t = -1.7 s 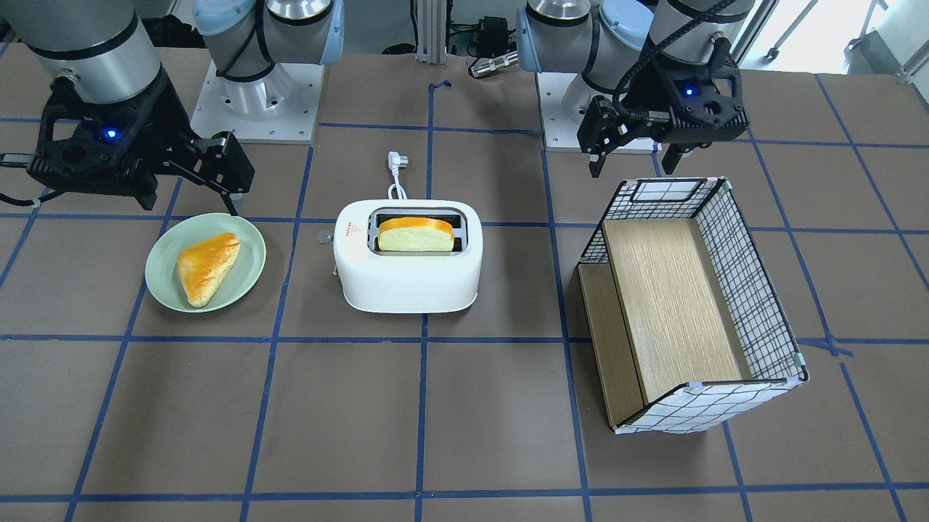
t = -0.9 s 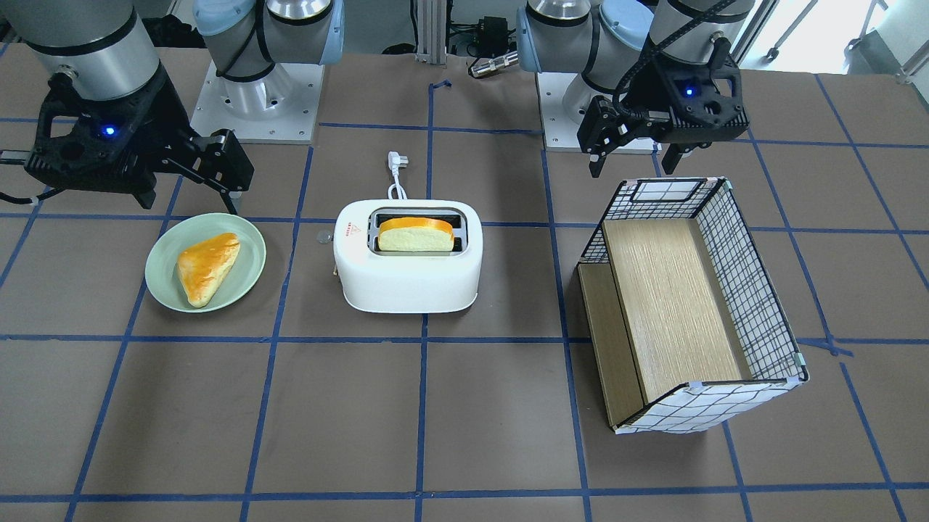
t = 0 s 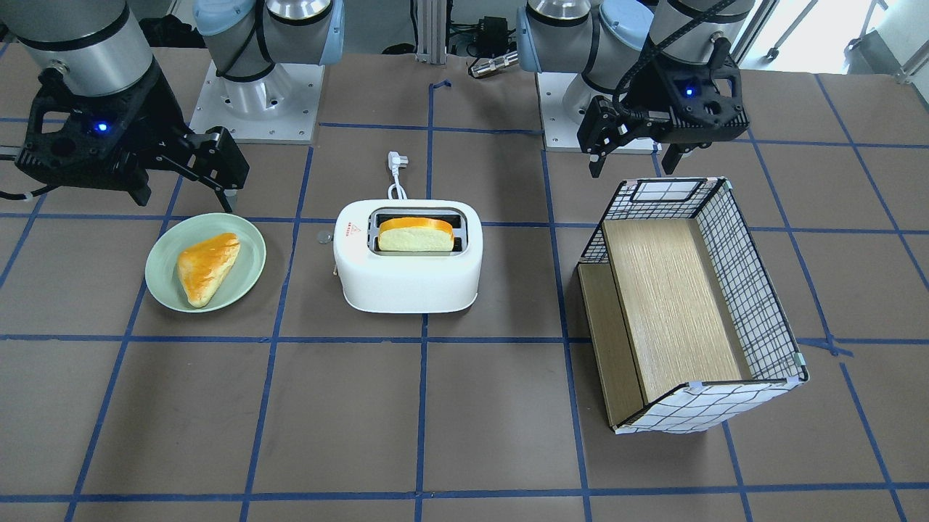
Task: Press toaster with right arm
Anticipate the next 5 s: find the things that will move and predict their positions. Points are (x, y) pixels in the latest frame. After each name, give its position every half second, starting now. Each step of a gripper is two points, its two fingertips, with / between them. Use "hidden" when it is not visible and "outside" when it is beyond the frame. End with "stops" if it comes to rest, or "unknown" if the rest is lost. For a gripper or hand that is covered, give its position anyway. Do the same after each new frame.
robot's right gripper: (229, 208)/(150, 201) (234, 207)/(156, 201) (227, 215)/(172, 209) (207, 216)/(204, 215) (220, 217)/(220, 217) (263, 212)/(263, 212) (289, 217)/(289, 217) (306, 218)/(306, 218) (312, 221)/(312, 221) (322, 230)/(322, 230) (323, 234)/(323, 234)

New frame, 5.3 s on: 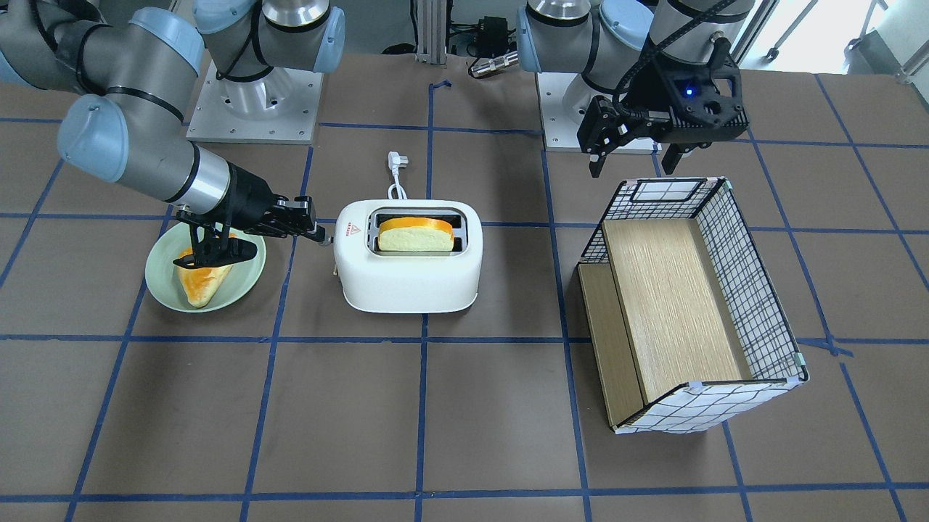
robot's right gripper: (323, 236)/(323, 236) (324, 241)/(323, 241) (327, 247)/(326, 247) (328, 247)/(328, 247) (329, 248)/(329, 248) (329, 249)/(329, 249) (329, 249)/(329, 249) (329, 249)/(329, 249) (326, 250)/(326, 251) (314, 256)/(314, 256) (279, 252)/(279, 252)

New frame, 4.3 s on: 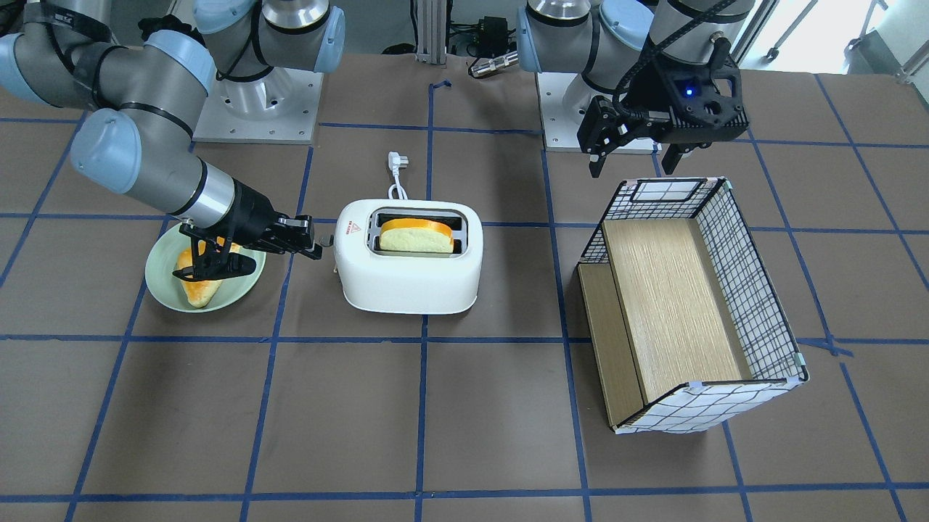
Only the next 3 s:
robot's right gripper: (320, 254)/(320, 254) (294, 256)/(294, 256) (243, 238)/(242, 238) (202, 214)/(202, 214) (208, 200)/(208, 200) (228, 208)/(178, 204) (240, 206)/(161, 199)

